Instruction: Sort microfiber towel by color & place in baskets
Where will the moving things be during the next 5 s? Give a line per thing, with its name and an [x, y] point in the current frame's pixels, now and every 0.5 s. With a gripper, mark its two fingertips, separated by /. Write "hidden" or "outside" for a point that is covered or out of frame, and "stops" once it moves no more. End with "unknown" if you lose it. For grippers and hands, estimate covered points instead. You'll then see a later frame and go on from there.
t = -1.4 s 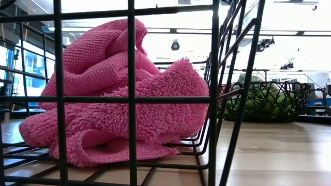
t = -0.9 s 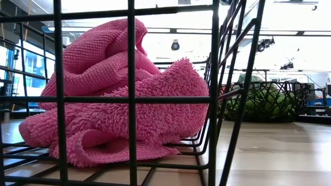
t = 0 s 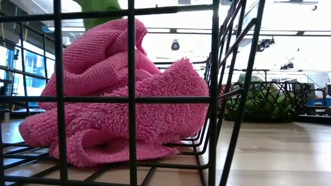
green microfiber towel: [101, 18] [122, 17] [143, 16] [163, 15] [185, 10] [178, 17] [182, 11] [199, 15] [247, 21] [250, 49] [252, 77]

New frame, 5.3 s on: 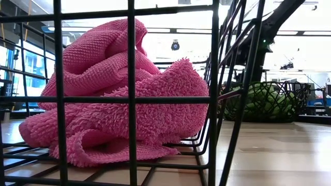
right gripper: [246, 94]/[251, 95] [235, 76]/[245, 81] [224, 57]/[239, 66] outside outside outside outside outside outside outside outside

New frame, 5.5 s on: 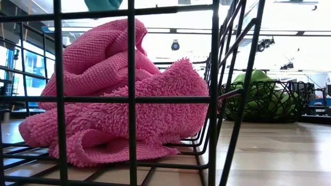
teal microfiber towel: [103, 3] [102, 42] hidden hidden hidden hidden hidden hidden hidden hidden hidden
left gripper: outside [96, 25]/[101, 24] [94, 70]/[99, 68] [87, 72]/[106, 67] [90, 65]/[113, 59] [90, 73]/[112, 68] [90, 80]/[111, 75] [90, 80]/[109, 75] [88, 72]/[108, 66] [88, 56]/[110, 43] [99, 30]/[116, 18]

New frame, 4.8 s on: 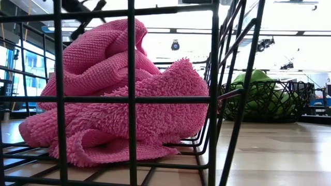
left gripper: [93, 47]/[115, 30] [108, 4]/[119, 0] [100, 9]/[104, 0] [86, 27]/[87, 21] [78, 42]/[80, 39] [78, 40]/[81, 37] [88, 30]/[90, 26] [87, 32]/[88, 28] [83, 37]/[84, 33] [81, 39]/[83, 35] [81, 39]/[83, 35]
right gripper: outside outside outside outside outside outside outside outside [279, 0]/[281, 0] [276, 11]/[278, 9] [273, 23]/[275, 20]

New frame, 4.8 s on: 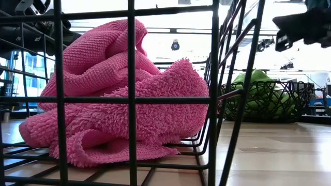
left gripper: [81, 39]/[83, 35] [81, 39]/[83, 35] [81, 39]/[83, 35] [80, 30]/[81, 27] [77, 19]/[78, 16] [78, 37]/[79, 33] stops
right gripper: [273, 21]/[275, 18] [273, 27]/[275, 23] [273, 32]/[275, 29] [273, 36]/[275, 33] stops

